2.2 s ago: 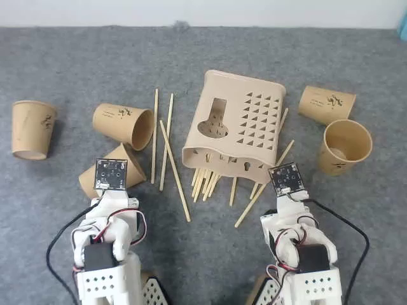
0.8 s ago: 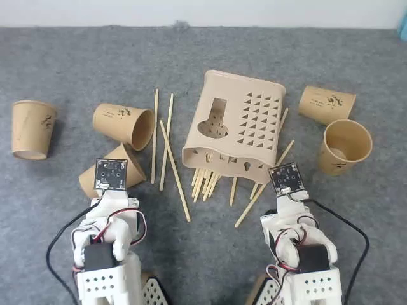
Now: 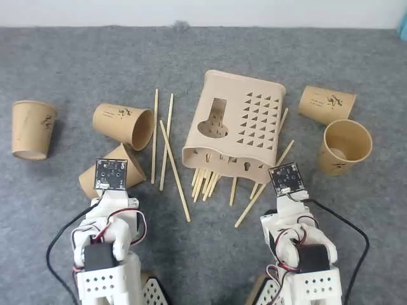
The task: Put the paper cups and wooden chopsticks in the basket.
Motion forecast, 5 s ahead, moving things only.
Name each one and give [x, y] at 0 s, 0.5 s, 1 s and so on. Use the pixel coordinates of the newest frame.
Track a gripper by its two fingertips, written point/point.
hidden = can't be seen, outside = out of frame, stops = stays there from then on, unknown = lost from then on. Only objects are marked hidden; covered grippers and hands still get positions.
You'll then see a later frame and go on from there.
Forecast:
beige plastic basket: [235, 126] [235, 126] [235, 126] [235, 126] [235, 126] [235, 125] [236, 121] [236, 117] [232, 115] stops
wooden chopstick: [238, 157] [238, 157] [238, 157] [238, 157] [238, 157] [238, 157] [235, 155] [233, 154] [230, 154] stops
left gripper: [114, 191]/[122, 191] [116, 188]/[124, 189] [142, 186]/[155, 189] [141, 181]/[187, 170] [146, 163]/[189, 161] [165, 148]/[198, 153] [176, 141]/[198, 145] [188, 133]/[198, 136] [180, 114]/[194, 116] [171, 126]/[189, 135] [169, 131]/[190, 140]
right gripper: [290, 198]/[282, 200] [304, 193]/[286, 197] [314, 189]/[295, 186] stops

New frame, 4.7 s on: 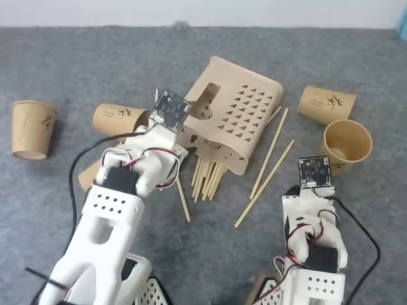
beige plastic basket: [230, 115] [230, 115] [235, 109] [237, 101] [226, 88] [221, 83] [217, 72] [213, 62] [209, 51] stops
left gripper: [167, 136]/[188, 149] [170, 128]/[190, 134] [179, 119]/[192, 122] [183, 107]/[191, 109] [175, 85]/[183, 85] [170, 67]/[179, 68] [163, 59]/[181, 54] [155, 51]/[183, 40] [148, 43]/[184, 27] [167, 42]/[198, 32] [180, 40]/[210, 30]

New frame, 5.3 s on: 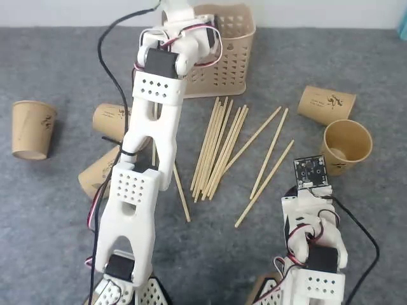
beige plastic basket: [209, 51] [208, 52] [207, 55] [206, 58] [206, 61] [206, 67] [206, 65] [206, 61] [206, 66] [205, 82] [215, 77]
left gripper: [183, 38]/[215, 23] [185, 42]/[211, 32] [187, 45]/[205, 40] [190, 48]/[199, 48] [194, 51]/[202, 52] [196, 58]/[204, 59] [195, 57]/[203, 58] [194, 54]/[202, 54] [196, 56]/[204, 57] [195, 63]/[203, 64] [191, 56]/[201, 57]

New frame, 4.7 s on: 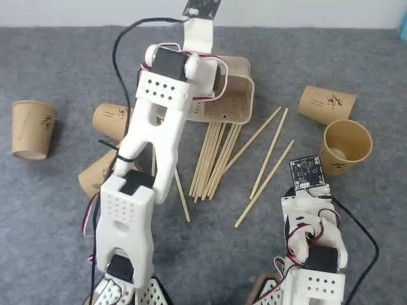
beige plastic basket: [205, 88] [223, 70] [221, 58] [219, 50] stops
left gripper: [193, 65]/[202, 67] [189, 51]/[200, 51] [182, 43]/[212, 37] [156, 39]/[198, 26] [120, 55]/[160, 38] [110, 93]/[145, 77] [99, 131]/[131, 116] [96, 146]/[125, 132] stops
right gripper: [308, 188]/[294, 187] [308, 188]/[294, 187] [308, 188]/[294, 187] [308, 188]/[294, 187] [311, 179]/[295, 178] [317, 155]/[299, 154] [323, 131]/[303, 131] [302, 98]/[281, 98] [263, 58]/[244, 58] [238, 34]/[217, 31] [273, 34]/[252, 31]

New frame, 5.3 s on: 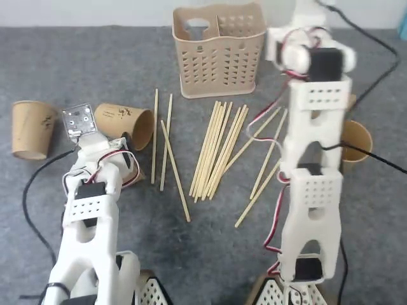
beige plastic basket: [219, 50] [219, 50] [219, 50] [219, 50] [219, 50] [224, 55] [239, 72] [234, 65] [223, 50] stops
right gripper: [300, 34]/[280, 33] [302, 37]/[282, 35] [303, 41]/[285, 37] [284, 42]/[267, 40] [251, 42]/[236, 42] [224, 46]/[213, 49] [229, 58]/[221, 60] [225, 50]/[209, 49] [215, 36]/[189, 30] [216, 34]/[192, 29] [202, 46]/[190, 52]

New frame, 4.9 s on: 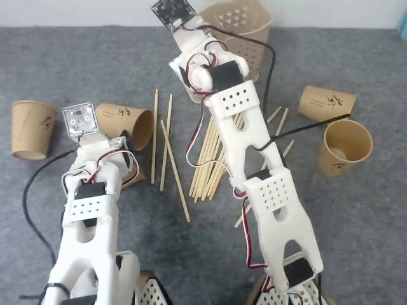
wooden chopstick: [203, 148] [203, 148] [203, 148] [203, 148] [206, 147] [209, 146] [209, 146] [209, 146] [209, 146] [209, 146] [215, 150]
wooden chopstick: [207, 149] [207, 149] [207, 149] [207, 149] [210, 149] [215, 148] stops
wooden chopstick: [209, 154] [209, 154] [209, 154] [209, 154] [212, 154] [222, 158] [229, 165] stops
wooden chopstick: [216, 149] [216, 149] [216, 149] [216, 149] [218, 150] [227, 155] [235, 160] stops
wooden chopstick: [222, 154] [222, 154] [222, 154] [222, 154] [223, 154] [230, 159] [240, 166] stops
wooden chopstick: [227, 151] [227, 151] [227, 151] [227, 151] [228, 151] [236, 155] [248, 161] stops
wooden chopstick: [229, 154] [229, 154] [229, 154] [229, 154] [230, 154] [240, 158] [252, 165] stops
left gripper: [97, 144]/[125, 130] [97, 144]/[125, 130] [96, 145]/[123, 131] [92, 146]/[118, 131] [90, 146]/[116, 130] stops
right gripper: [201, 46]/[189, 51] [208, 48]/[194, 56] [216, 74]/[202, 81] [217, 111]/[203, 118] [223, 120]/[210, 125] [232, 123]/[223, 126] [231, 130]/[220, 134] [217, 124]/[205, 130] [231, 119]/[218, 123] [220, 116]/[209, 122] [223, 126]/[215, 132]

